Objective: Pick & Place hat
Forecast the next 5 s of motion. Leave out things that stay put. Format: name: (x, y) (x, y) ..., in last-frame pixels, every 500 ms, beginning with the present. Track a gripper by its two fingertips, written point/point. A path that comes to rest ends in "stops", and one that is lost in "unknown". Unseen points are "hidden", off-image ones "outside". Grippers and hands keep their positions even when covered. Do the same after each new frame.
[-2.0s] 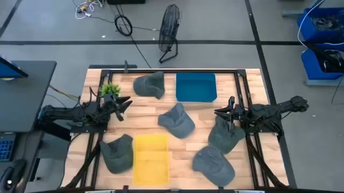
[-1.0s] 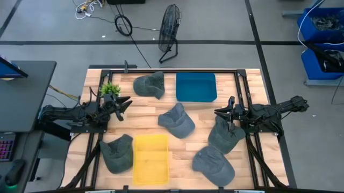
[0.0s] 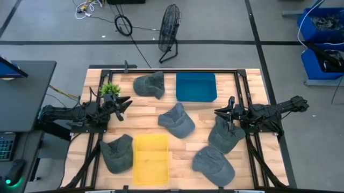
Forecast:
robot's left gripper: (131, 97)/(132, 101) (131, 97)/(132, 101) (131, 97)/(132, 101) (131, 98)/(133, 101) (131, 97)/(133, 102) (131, 98)/(133, 102) (129, 94)/(131, 98) (128, 93)/(130, 96) (129, 95)/(130, 100) (142, 91)/(144, 96) (146, 91)/(148, 97)
robot's right gripper: (214, 113)/(214, 111) (214, 113)/(214, 111) (214, 113)/(214, 111) (214, 113)/(214, 111) (214, 113)/(214, 111) (214, 113)/(214, 111) (214, 113)/(214, 111) (215, 112)/(215, 110) (220, 110)/(221, 107) (214, 107)/(214, 102) (215, 124)/(217, 121)

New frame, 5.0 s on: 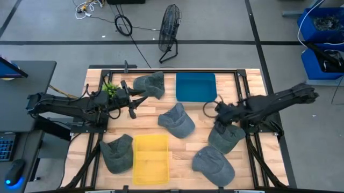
dark green cap: (225, 136) (224, 135) (222, 133) (210, 108) (208, 80) (201, 85) (195, 87) stops
robot's right gripper: (215, 124)/(217, 121) (222, 131)/(225, 129) (218, 130)/(218, 130) (209, 110)/(209, 110) (213, 73)/(213, 73) (198, 81)/(198, 81) (192, 85)/(192, 85) (185, 81)/(187, 79) (194, 80)/(197, 78) (191, 70)/(191, 70) (192, 80)/(192, 80)

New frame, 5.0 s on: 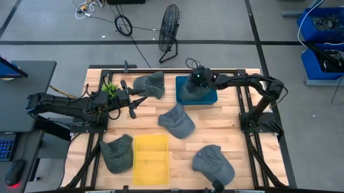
dark green cap: (150, 86) (150, 86) (150, 86) (150, 86) (150, 86) (150, 86) (150, 86) (156, 88) (157, 89) (156, 89) (159, 84)
robot's left gripper: (146, 91)/(148, 97) (146, 91)/(148, 97) (146, 91)/(148, 97) (141, 82)/(144, 86) (149, 82)/(152, 84) (148, 83)/(153, 84) (146, 84)/(149, 84) (154, 84)/(154, 84) (157, 84)/(157, 84) (161, 88)/(161, 88) (161, 88)/(162, 89)
robot's right gripper: (192, 80)/(192, 80) (201, 91)/(201, 91) (201, 82)/(201, 82) (188, 74)/(188, 73) (188, 73)/(189, 72) (188, 74)/(189, 73) (188, 74)/(189, 73) (185, 79)/(186, 78) (170, 86)/(171, 82) (162, 87)/(162, 83) (164, 85)/(164, 85)

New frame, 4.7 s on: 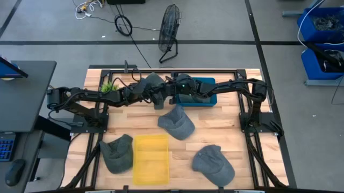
dark green cap: (156, 90) (160, 81) (174, 79) (197, 85) (205, 87) (202, 86) (200, 85) (200, 85) (200, 82) (204, 85) (204, 93)
robot's right gripper: (162, 88)/(162, 84) (166, 83)/(166, 83) (175, 69)/(175, 69) (212, 81)/(212, 81) (201, 87)/(201, 87) (202, 84)/(202, 84) (201, 79)/(201, 79) (202, 80)/(202, 80) (198, 75)/(197, 75) (210, 86)/(210, 86) (205, 91)/(205, 91)

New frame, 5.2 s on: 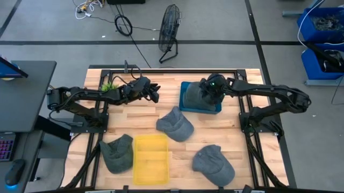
dark green cap: (199, 99) (199, 99) (198, 99) (197, 99) (196, 99) (196, 99) (196, 99) (196, 100) (196, 104) (196, 100) (196, 88)
dark green cap: (202, 95) (201, 95) (200, 95) (199, 95) (199, 95) (199, 95) (199, 95) (199, 97) (199, 102) (199, 98) (199, 86)
teal plastic tray: (200, 98) (200, 98) (199, 98) (198, 98) (198, 98) (198, 98) (198, 98) (198, 99) (198, 103) (198, 99) (198, 87)
robot's right gripper: (202, 92)/(202, 92) (204, 88)/(203, 86) (198, 88)/(198, 88) (197, 97)/(197, 97) (200, 74)/(200, 74) (206, 83)/(205, 80) (204, 88)/(203, 82) (205, 87)/(204, 86) (203, 97)/(203, 97) (204, 93)/(203, 92) (204, 78)/(204, 74)

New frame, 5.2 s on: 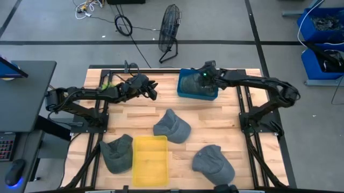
blue-grey cap: (173, 127) (173, 127) (172, 127) (172, 127) (172, 125) (173, 118) (174, 112) (176, 115) (177, 117) (175, 121) (174, 124)
robot's left gripper: (156, 82)/(158, 84) (154, 86)/(156, 89) (152, 85)/(154, 87) (151, 108)/(151, 111) (147, 118)/(147, 122) (147, 117)/(147, 120) (159, 117)/(159, 121) (167, 111)/(168, 118) (170, 116)/(170, 122) (170, 119)/(170, 120) (156, 132)/(156, 132)
robot's right gripper: (207, 77)/(207, 72) (191, 108)/(189, 103) (177, 133)/(174, 128) (174, 126)/(172, 122) (173, 131)/(171, 127) (175, 129)/(175, 128) (175, 116)/(175, 116) (174, 119)/(174, 118) (174, 119)/(174, 119) (175, 118)/(175, 116) (185, 120)/(184, 116)

